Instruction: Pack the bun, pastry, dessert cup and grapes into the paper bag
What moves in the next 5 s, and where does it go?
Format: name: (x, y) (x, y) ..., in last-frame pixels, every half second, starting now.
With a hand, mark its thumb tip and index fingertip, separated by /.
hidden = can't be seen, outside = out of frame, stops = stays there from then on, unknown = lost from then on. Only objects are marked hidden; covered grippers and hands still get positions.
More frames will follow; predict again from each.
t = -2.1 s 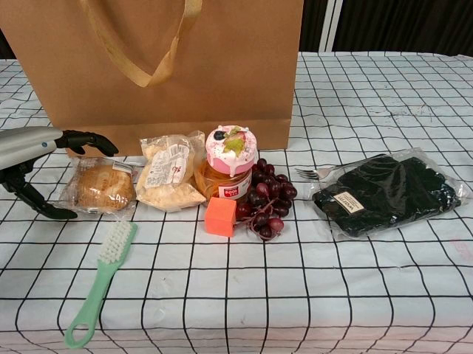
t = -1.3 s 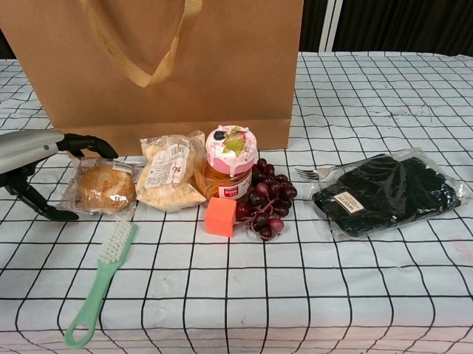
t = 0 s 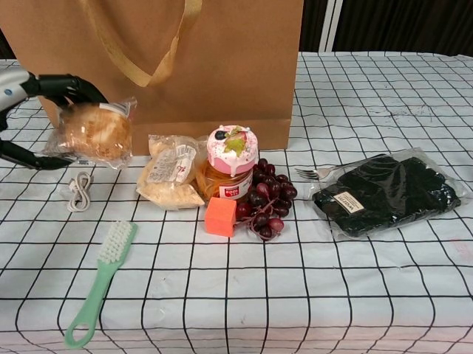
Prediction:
wrapped golden bun: (94, 134) (76, 13) hidden hidden hidden hidden hidden hidden hidden hidden hidden
left robot hand: (72, 161)/(108, 105) (58, 46)/(92, 0) outside outside outside outside outside (73, 206)/(123, 124) (146, 198)/(190, 127) (163, 199)/(207, 134) (166, 192)/(203, 141)

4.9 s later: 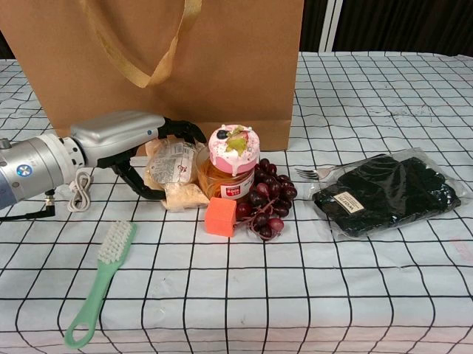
wrapped pale pastry: (176, 173) (168, 168) (144, 140) (115, 100) hidden hidden hidden hidden hidden hidden hidden
left robot hand: (166, 195)/(205, 141) (168, 179)/(194, 143) (141, 153)/(171, 108) (96, 120)/(149, 49) outside outside outside outside outside outside outside
right robot hand: outside outside outside outside outside outside outside outside outside (403, 170)/(346, 75) (311, 175)/(261, 91)

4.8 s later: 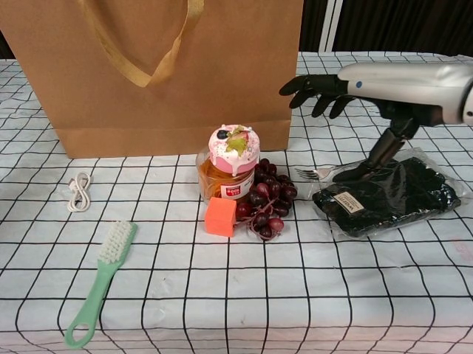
pink frosted cake: (234, 149) (234, 149) (234, 149) (234, 149) (231, 150) (310, 91) (373, 44) hidden hidden hidden hidden
right robot hand: (334, 179)/(280, 92) (276, 169)/(232, 89) (247, 173)/(205, 101) (239, 170)/(203, 112) (233, 168)/(205, 123) (311, 112)/(293, 56) (373, 67)/(362, 3) outside outside outside outside

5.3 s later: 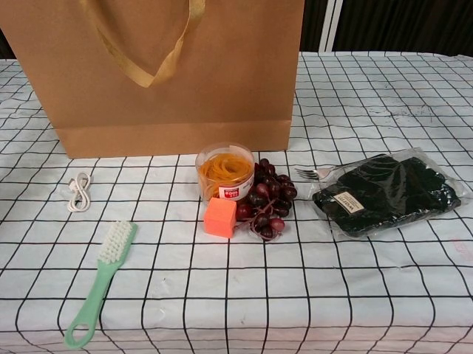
clear cup with orange contents: (225, 176) (225, 176) (225, 176) (225, 176) (225, 176) (225, 176) (224, 176) (219, 177) (226, 149) (313, 99) (405, 55)
right robot hand: outside outside (440, 135)/(407, 54) (329, 186)/(290, 111) (267, 195)/(229, 118) (238, 198)/(204, 126) (226, 198)/(197, 132) (217, 193)/(195, 144) (222, 164)/(205, 114) (309, 115)/(299, 56) (401, 72)/(403, 4)

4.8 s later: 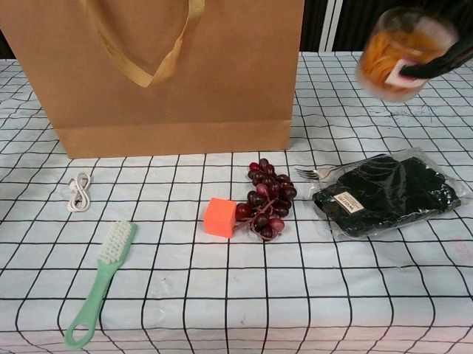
right robot hand: (401, 72)/(403, 4) outside outside outside outside outside outside outside (321, 183)/(253, 119) (277, 214)/(213, 157) (279, 215)/(222, 162)

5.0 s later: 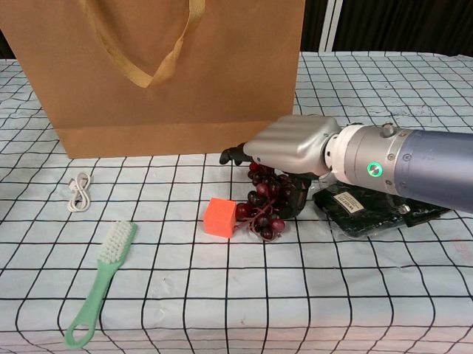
bunch of red grapes: (267, 199) (268, 200) (265, 200) (263, 193) (269, 176) (300, 120) hidden hidden hidden hidden hidden
orange cube: (220, 218) (218, 218) (209, 215) (195, 206) stops
right robot hand: (279, 215)/(222, 162) (289, 215)/(241, 170) (284, 205)/(258, 182) (277, 199)/(257, 173) (276, 179)/(261, 153) (311, 125)/(302, 88) outside outside outside outside outside

